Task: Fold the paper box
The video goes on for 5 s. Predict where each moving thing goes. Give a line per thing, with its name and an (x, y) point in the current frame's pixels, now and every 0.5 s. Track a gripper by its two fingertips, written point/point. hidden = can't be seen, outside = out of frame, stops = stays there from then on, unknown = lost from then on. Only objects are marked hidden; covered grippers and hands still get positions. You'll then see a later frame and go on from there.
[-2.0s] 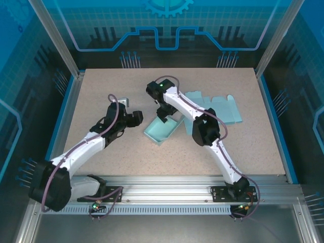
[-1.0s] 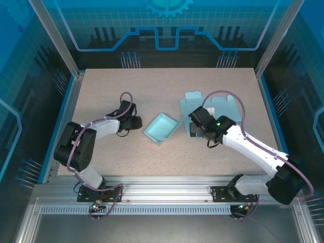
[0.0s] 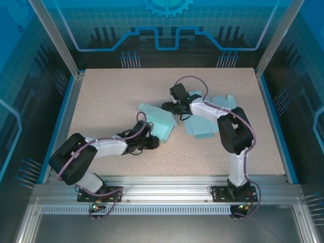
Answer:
light blue paper box: (158, 122) (158, 121) (158, 121) (158, 121) (158, 121) (157, 121) (159, 119) (159, 114) (158, 112) (156, 114) (154, 117)
robot's left gripper: (152, 142)/(157, 142) (153, 129)/(160, 131) (127, 110)/(140, 114) (132, 105)/(143, 113) (136, 105)/(144, 111) (142, 108)/(147, 112) (147, 110)/(148, 110) (145, 105)/(146, 105) (145, 107)/(146, 107) (143, 108)/(146, 107) (142, 113)/(144, 113)
robot's right gripper: (165, 111)/(180, 110) (185, 101)/(201, 101) (186, 119)/(200, 117) (177, 124)/(191, 120) (172, 119)/(182, 116) (173, 120)/(178, 118) (176, 115)/(176, 115) (173, 106)/(174, 106) (171, 103)/(172, 103) (170, 107)/(171, 107) (169, 112)/(169, 112)

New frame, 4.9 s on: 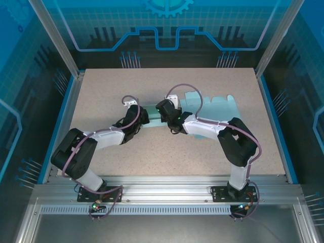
light blue paper box: (154, 116) (151, 122) (153, 120) (154, 117) stops
robot's left gripper: (143, 113)/(145, 112) (140, 119)/(144, 118) (136, 125)/(148, 123) (128, 125)/(144, 123) (129, 106)/(147, 106) (131, 107)/(146, 107) (132, 114)/(145, 113) (137, 115)/(145, 114) (132, 113)/(145, 110) (113, 115)/(128, 109) (104, 115)/(119, 107)
robot's right gripper: (169, 111)/(170, 111) (168, 116)/(169, 116) (167, 126)/(170, 125) (161, 130)/(174, 127) (156, 123)/(176, 118) (164, 113)/(182, 111) (163, 120)/(180, 117) (163, 121)/(179, 117) (153, 126)/(164, 115) (152, 136)/(159, 123) (154, 134)/(159, 123)

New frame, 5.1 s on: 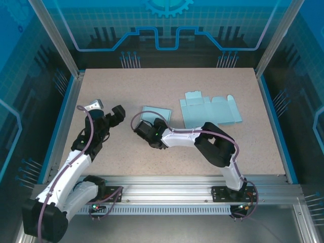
light blue paper box: (155, 117) (156, 114) (158, 121) (160, 128) (160, 133) (160, 133) (159, 133) (161, 131) (163, 126) stops
robot's left gripper: (104, 115)/(119, 108) (104, 116)/(119, 108) (104, 116)/(120, 108) (122, 108)/(136, 109) (137, 113)/(144, 118) (141, 119)/(145, 124) (143, 121)/(143, 121) (146, 121)/(147, 121) stops
robot's right gripper: (155, 132)/(159, 122) (156, 123)/(156, 123) (155, 125)/(155, 125) (164, 126)/(164, 125) (164, 129)/(164, 129) (164, 129)/(164, 128) (163, 128)/(166, 121) (179, 123)/(186, 119) (178, 130)/(186, 128) (179, 116)/(188, 113) (178, 119)/(185, 117)

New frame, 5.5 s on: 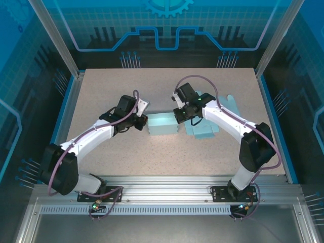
light blue paper box: (163, 124) (163, 123) (162, 124) (162, 130) (162, 129) (161, 125) (160, 125) (158, 129) (156, 131) stops
robot's left gripper: (146, 119)/(146, 119) (148, 118)/(148, 118) (147, 118)/(147, 118) (147, 123)/(147, 123) (147, 123)/(147, 123) (149, 115)/(150, 116) (148, 122)/(150, 123) (140, 123)/(155, 129) (129, 116)/(146, 113) (132, 126)/(148, 122) (135, 129)/(150, 125)
robot's right gripper: (178, 117)/(179, 117) (177, 117)/(178, 117) (177, 117)/(177, 117) (176, 122)/(177, 122) (176, 121)/(176, 121) (178, 117)/(178, 116) (177, 122)/(177, 121) (173, 124)/(174, 124) (172, 126)/(172, 126) stops

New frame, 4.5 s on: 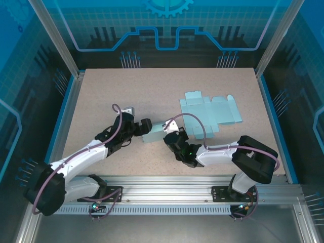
light blue paper box: (156, 132) (156, 132) (157, 132) (158, 132) (158, 131) (158, 130) (158, 131) (158, 131) (158, 131) (154, 123) (149, 112)
robot's left gripper: (132, 126)/(148, 122) (135, 129)/(150, 125) (136, 130)/(150, 126) (137, 129)/(151, 125) (138, 129)/(151, 125) (142, 128)/(145, 127) (134, 132)/(144, 130) (137, 117)/(154, 123) (146, 123)/(160, 133) (148, 128)/(155, 135) (142, 109)/(146, 115)
robot's right gripper: (172, 126)/(172, 125) (171, 126)/(172, 125) (168, 129)/(177, 125) (166, 116)/(185, 112) (166, 124)/(183, 121) (168, 123)/(175, 123) (168, 122)/(174, 122) (167, 122)/(174, 122) (167, 122)/(174, 121) (168, 123)/(177, 123) (189, 121)/(207, 122)

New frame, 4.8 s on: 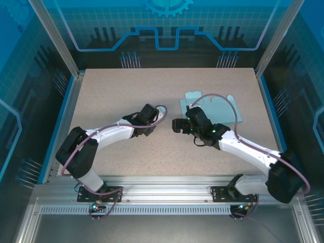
light blue paper box: (151, 117) (145, 104) (142, 100) stops
flat light blue box blank: (208, 113) (208, 113) (208, 113) (208, 113) (208, 113) (208, 113) (203, 112) (193, 109) (193, 111) (193, 113) (190, 113)
robot's left gripper: (145, 119)/(150, 125) (136, 100)/(140, 106) (134, 94)/(141, 107) (132, 101)/(141, 114) (123, 98)/(142, 102) (135, 114)/(151, 111) (137, 119)/(151, 114) (143, 125)/(156, 119) (157, 133)/(168, 127) (170, 130)/(177, 125) (174, 131)/(175, 130)
robot's right gripper: (176, 122)/(193, 122) (209, 122)/(227, 127) (207, 133)/(222, 138) (204, 135)/(219, 140) (204, 134)/(215, 140) (204, 135)/(212, 140) (204, 134)/(208, 137) (198, 132)/(198, 132) (196, 133)/(196, 133) (195, 134)/(195, 134) (193, 137)/(194, 138)

